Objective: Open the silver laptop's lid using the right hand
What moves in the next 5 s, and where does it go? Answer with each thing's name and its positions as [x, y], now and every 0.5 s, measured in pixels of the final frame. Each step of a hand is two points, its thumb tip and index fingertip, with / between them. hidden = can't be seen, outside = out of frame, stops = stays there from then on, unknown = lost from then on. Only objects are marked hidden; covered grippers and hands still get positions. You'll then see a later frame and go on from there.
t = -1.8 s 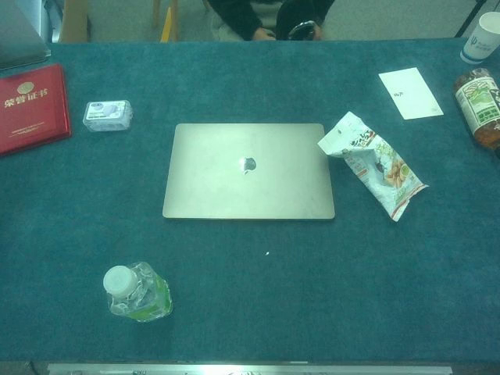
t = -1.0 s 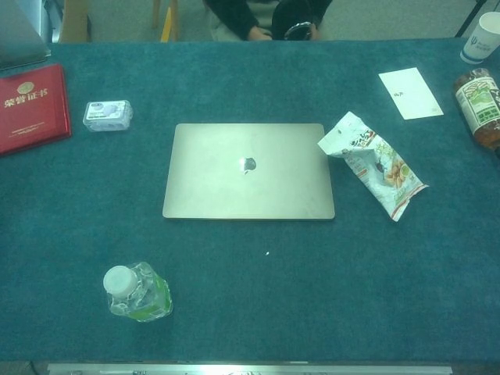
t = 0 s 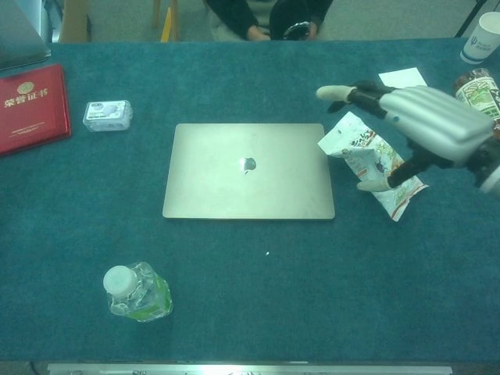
silver laptop: [249, 172] [249, 172] [249, 172] [249, 172] [249, 172] [249, 172] [248, 168] [244, 162] [242, 159] stops
right robot hand: [359, 186]/[318, 93] [291, 191]/[248, 112] [262, 209]/[217, 140] [248, 223]/[198, 159] [247, 225]/[198, 165] [247, 225]/[199, 165] [242, 217]/[198, 160] [233, 201]/[191, 148] [233, 183]/[191, 128] [234, 167]/[191, 111] [233, 162]/[189, 105]

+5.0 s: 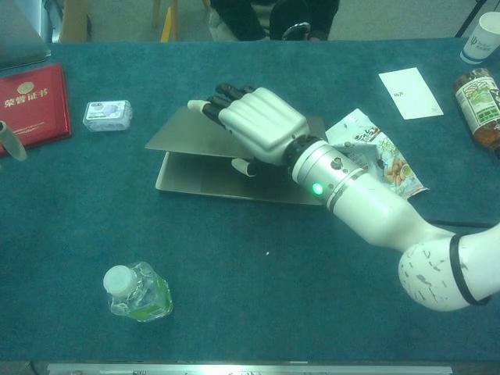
silver laptop: [241, 155] [240, 154] [240, 152] [240, 152] [240, 152] [240, 150] [241, 149] [242, 150] [242, 139] [245, 120] [248, 105]
right robot hand: [233, 162]/[189, 105] [232, 156]/[188, 98] [232, 151]/[187, 92] [231, 148]/[187, 89] [232, 146]/[188, 87] [233, 145]/[190, 86] [235, 140]/[194, 78] [242, 126]/[203, 61] [260, 95]/[227, 23] [281, 57]/[253, 6] [302, 28]/[280, 0]
left robot hand: [0, 167]/[23, 158] [49, 190]/[73, 180] [90, 205]/[115, 196] [115, 208]/[144, 197] [130, 211]/[164, 195] [140, 213]/[177, 193] [142, 218]/[179, 199] [142, 221]/[179, 202] stops

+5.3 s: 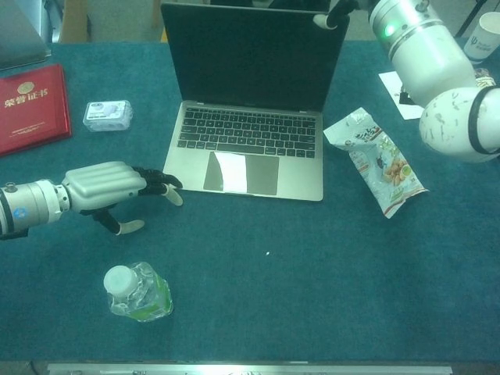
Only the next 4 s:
right robot hand: [315, 19]/[297, 0] [329, 12]/[313, 0] [327, 14]/[312, 0] [342, 24]/[325, 0] [409, 36]/[387, 0] outside outside outside outside
left robot hand: [143, 223]/[180, 204] [143, 223]/[181, 204] [140, 221]/[178, 201] [122, 200]/[158, 176] [87, 159]/[122, 127] outside outside outside outside

